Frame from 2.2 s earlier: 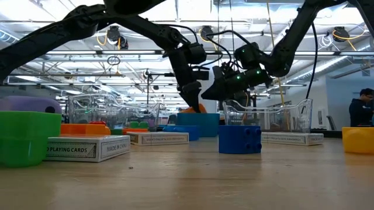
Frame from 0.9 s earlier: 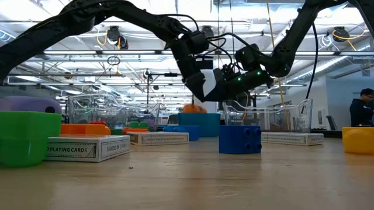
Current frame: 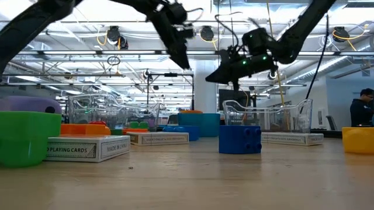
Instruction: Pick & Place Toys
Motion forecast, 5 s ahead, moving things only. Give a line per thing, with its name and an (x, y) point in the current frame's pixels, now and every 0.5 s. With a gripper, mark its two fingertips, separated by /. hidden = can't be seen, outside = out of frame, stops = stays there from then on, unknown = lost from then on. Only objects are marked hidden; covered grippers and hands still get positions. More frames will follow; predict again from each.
robot's left gripper: (182, 67)/(186, 67) (176, 72)/(180, 65) (199, 88)/(205, 82) (211, 42)/(215, 31) (168, 28)/(171, 14) (146, 31)/(144, 10) (143, 40)/(144, 21) (142, 31)/(145, 17) (145, 25)/(143, 14) (145, 27)/(144, 19) (145, 29)/(144, 22)
robot's right gripper: (207, 78)/(207, 78) (225, 65)/(225, 65) (234, 64)/(234, 64) (237, 71)/(237, 71) stops

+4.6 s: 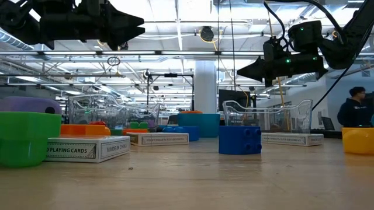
white playing card box: (291, 138) (291, 138) (291, 138) (291, 138) (291, 138) (291, 138) (288, 139) (283, 138) (277, 137) stops
robot's left gripper: (145, 28)/(144, 20) (145, 30)/(144, 24) (145, 34)/(145, 29) (145, 34)/(145, 29) (145, 37)/(145, 33) (145, 39)/(145, 35) (145, 39)/(145, 35) (137, 38)/(137, 34) (113, 61)/(111, 55) (102, 79)/(99, 73) (103, 77)/(100, 72)
robot's right gripper: (237, 71)/(237, 72) (237, 70)/(237, 70) (233, 39)/(232, 45) (223, 37)/(221, 48) (258, 63)/(259, 72) (286, 112)/(291, 117) (299, 132)/(303, 132) (295, 137)/(298, 134) (282, 132)/(286, 131) (266, 111)/(270, 111) (250, 85)/(256, 87)

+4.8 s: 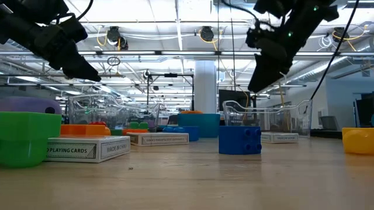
white playing card box: (275, 137) (275, 137) (275, 137) (275, 137) (277, 137) (282, 137) (285, 137) stops
robot's left gripper: (102, 79)/(99, 73) (106, 73)/(102, 68) stops
robot's right gripper: (250, 88)/(255, 90) (253, 102)/(260, 101) (262, 119)/(278, 119) (262, 125)/(278, 125) (294, 130)/(307, 124) (295, 125)/(304, 119) (281, 109)/(293, 106) (278, 109)/(290, 106) (275, 110)/(291, 107) (271, 110)/(290, 108) (279, 126)/(298, 125)

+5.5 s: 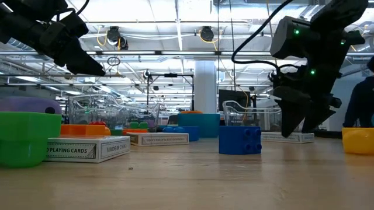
white playing card box: (285, 137) (285, 137) (278, 134) (268, 130) (244, 111) (224, 88) (217, 75) (218, 72) stops
robot's left gripper: (106, 73)/(103, 68) (106, 73)/(103, 68) (106, 72)/(104, 67) (107, 71)/(105, 66) (115, 54)/(113, 47) (131, 54)/(131, 45) (163, 54)/(166, 44) (192, 59)/(197, 47) (204, 67)/(209, 55) stops
robot's right gripper: (285, 134)/(305, 133) (293, 141)/(312, 138) (294, 141)/(307, 138) (276, 135)/(288, 135) (243, 112)/(254, 118) (224, 90)/(232, 96) (219, 81)/(226, 81) (222, 80)/(230, 76) (223, 80)/(232, 74) (224, 79)/(232, 73) (222, 77)/(231, 71)

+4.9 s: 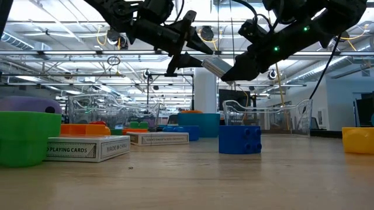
white playing card box: (219, 71) (218, 67) (217, 68) (215, 75) (220, 72) (223, 70) (223, 69) (223, 63) (227, 57) (236, 77) (239, 103)
robot's left gripper: (206, 65)/(212, 53) (206, 65)/(211, 54) (207, 62)/(209, 58) (205, 65)/(207, 63) (209, 61)/(210, 59) (212, 58)/(212, 56) (212, 58)/(213, 56) (205, 39)/(206, 34) (171, 25)/(173, 19) (174, 52)/(172, 43) (170, 67)/(168, 58)
robot's right gripper: (223, 78)/(232, 72) (221, 75)/(230, 69) (220, 74)/(230, 68) (222, 52)/(232, 49) (228, 43)/(231, 53) (226, 56)/(227, 65) (227, 61)/(227, 63) (227, 57)/(227, 59) (230, 50)/(231, 51) (237, 71)/(238, 71) (239, 96)/(240, 95)

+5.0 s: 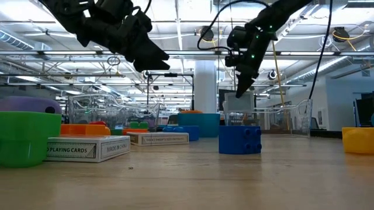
white playing card box: (239, 103) (239, 111) (239, 118) (239, 119) (238, 120) (239, 121) stops
robot's left gripper: (170, 67)/(168, 58) (170, 67)/(168, 58) (170, 67)/(168, 58) (171, 65)/(169, 56) (171, 65)/(169, 56) (171, 65)/(169, 56) (170, 65)/(169, 56) (170, 65)/(169, 57) (159, 42)/(156, 33) (138, 46)/(133, 35) (150, 74)/(147, 63)
robot's right gripper: (239, 96)/(240, 95) (239, 102)/(240, 101) (239, 110)/(240, 109) (239, 111)/(240, 111) (240, 111)/(241, 111) (239, 111)/(240, 109) (239, 111)/(241, 109) (229, 77)/(232, 75) (219, 54)/(222, 55) (209, 55)/(212, 58) (214, 41)/(216, 46)

